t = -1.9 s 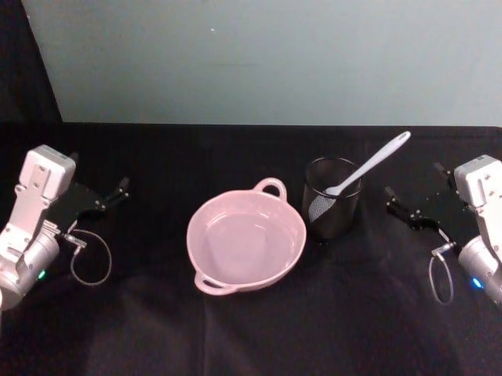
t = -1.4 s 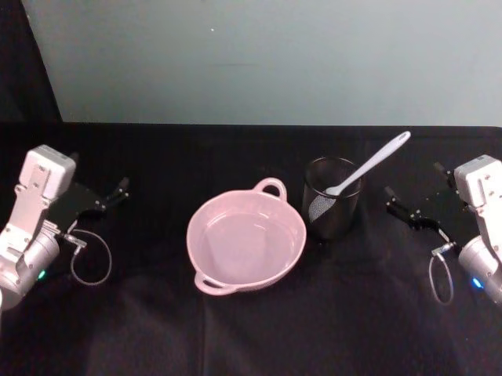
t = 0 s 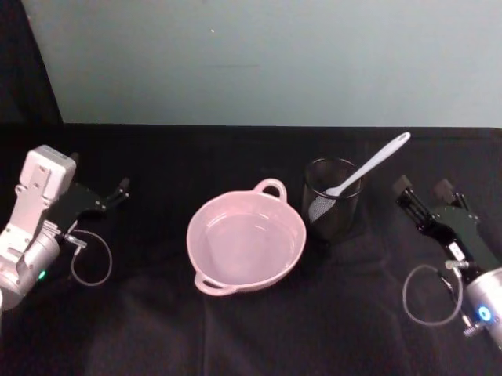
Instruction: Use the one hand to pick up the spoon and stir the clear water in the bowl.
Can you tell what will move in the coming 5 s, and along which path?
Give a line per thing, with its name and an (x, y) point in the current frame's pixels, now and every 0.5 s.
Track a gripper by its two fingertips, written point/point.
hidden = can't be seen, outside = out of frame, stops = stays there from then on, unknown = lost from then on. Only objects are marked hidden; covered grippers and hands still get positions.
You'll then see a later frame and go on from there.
robot's right gripper: (398, 182)/(438, 184) (386, 166)/(421, 176) (375, 153)/(409, 166) (372, 148)/(405, 162) (372, 148)/(405, 162) (373, 148)/(405, 162) (373, 148)/(405, 162) (373, 148)/(405, 162) (378, 145)/(411, 162) (374, 141)/(406, 158) (375, 142)/(404, 157)

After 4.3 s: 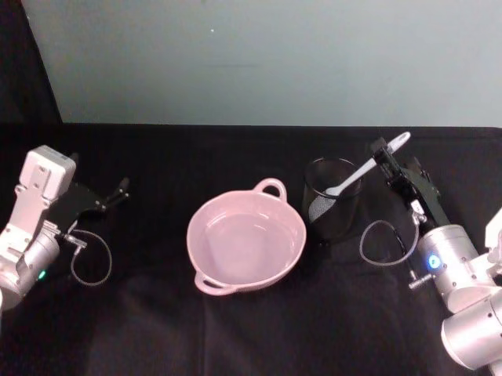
white silicone spatula spoon: (353, 179) (353, 179) (353, 179) (352, 179) (352, 179) (360, 165) (368, 140) (364, 111) (331, 107) (275, 139) (244, 168)
robot's right gripper: (376, 143)/(408, 160) (374, 141)/(406, 158) (380, 144)/(400, 154) (388, 149)/(393, 152) (389, 150)/(393, 152) (396, 129)/(401, 130) (397, 99)/(403, 98) (386, 56)/(393, 53) (347, 49)/(353, 46) (278, 93)/(284, 89) (244, 128)/(249, 124)

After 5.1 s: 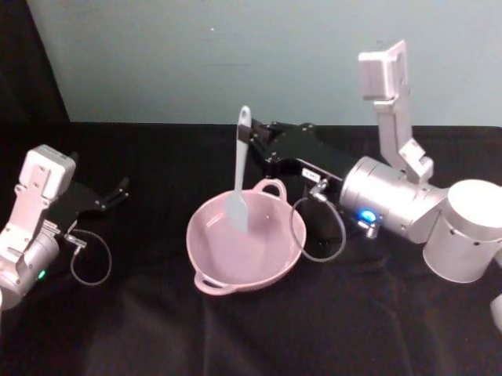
white silicone spatula spoon: (240, 174) (232, 188) (238, 183) (252, 183) (256, 196) (243, 208) (225, 204) (234, 189) (254, 186) (259, 204) (243, 219)
robot's right gripper: (241, 133)/(246, 129) (232, 148)/(237, 145) (241, 145)/(246, 141) (255, 143)/(260, 139) (261, 162)/(265, 158) (245, 175)/(249, 171) (226, 170)/(230, 166) (234, 149)/(239, 146) (257, 148)/(262, 145) (262, 171)/(267, 167) (242, 188)/(246, 184)

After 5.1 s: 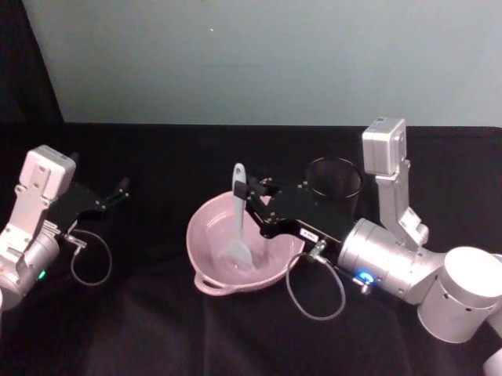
white silicone spatula spoon: (239, 222) (247, 213) (255, 204) (264, 195) (248, 203) (232, 211) (227, 203) (243, 192) (260, 196) (238, 214) (218, 199)
robot's right gripper: (235, 189)/(240, 184) (219, 176)/(224, 172) (229, 155)/(234, 152) (253, 151)/(258, 148) (249, 170)/(254, 166) (222, 178)/(227, 174) (214, 159)/(219, 156) (237, 147)/(242, 144) (253, 153)/(258, 150) (232, 170)/(237, 166) (211, 156)/(216, 153)

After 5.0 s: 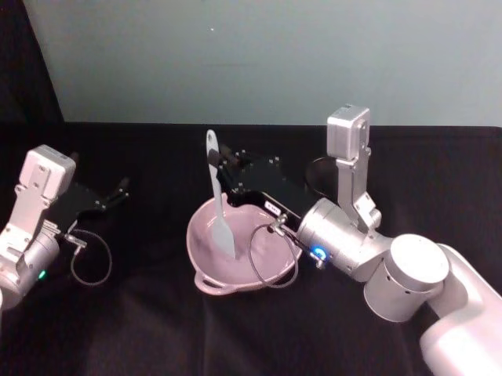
white silicone spatula spoon: (218, 199) (239, 180) (258, 178) (256, 150) (269, 128) (304, 113) (337, 100) (356, 101) (355, 120) (345, 150) (351, 165)
robot's right gripper: (211, 156)/(216, 153) (234, 138)/(240, 134) (253, 136)/(258, 133) (258, 105)/(263, 101) (276, 81)/(282, 78) (321, 57)/(327, 55) (358, 48)/(364, 47) (379, 51)/(385, 50) (372, 74)/(378, 73) (361, 106)/(367, 106) (370, 120)/(375, 120)

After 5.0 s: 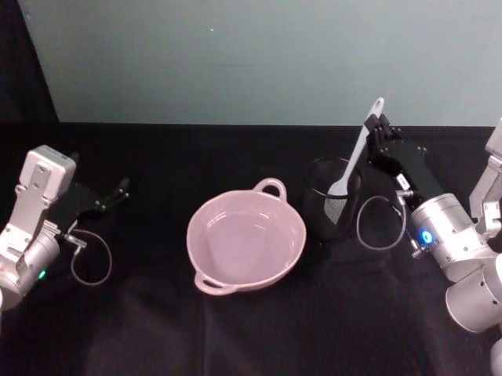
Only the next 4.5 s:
robot's right gripper: (370, 120)/(375, 120) (377, 127)/(382, 128) (372, 125)/(383, 126) (362, 123)/(391, 125) (373, 136)/(414, 139) (392, 166)/(443, 155) (405, 204)/(456, 194) stops

